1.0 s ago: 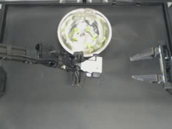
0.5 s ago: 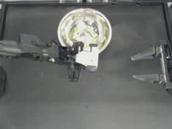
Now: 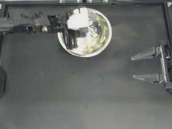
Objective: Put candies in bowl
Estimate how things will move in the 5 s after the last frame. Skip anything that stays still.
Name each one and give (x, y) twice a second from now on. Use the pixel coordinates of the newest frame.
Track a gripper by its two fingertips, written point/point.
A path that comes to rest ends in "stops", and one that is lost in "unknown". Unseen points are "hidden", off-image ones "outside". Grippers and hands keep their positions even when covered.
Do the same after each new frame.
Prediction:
left gripper: (85, 32)/(85, 35) (82, 28)/(83, 31) (80, 23)/(84, 35) (82, 29)/(84, 45) (71, 36)/(73, 52) (57, 45)/(58, 62) (45, 50)/(46, 67) (36, 51)/(36, 68) (28, 50)/(28, 68) (24, 47)/(25, 65) (23, 46)/(24, 63)
right gripper: (131, 58)/(133, 76) (131, 58)/(133, 76) (131, 58)/(133, 76) (131, 58)/(133, 76) (134, 53)/(135, 71) (134, 52)/(135, 70) (134, 50)/(135, 68) (135, 47)/(136, 66) (140, 45)/(140, 64) (141, 42)/(141, 62) (145, 41)/(144, 61)

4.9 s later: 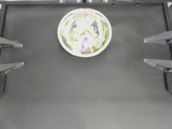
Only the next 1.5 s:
left gripper: (23, 46)/(24, 64) (22, 45)/(23, 63) (19, 45)/(20, 63) (17, 46)/(18, 63)
right gripper: (144, 40)/(144, 61) (146, 41)/(146, 61) (147, 41)/(147, 61) (149, 42)/(148, 61)

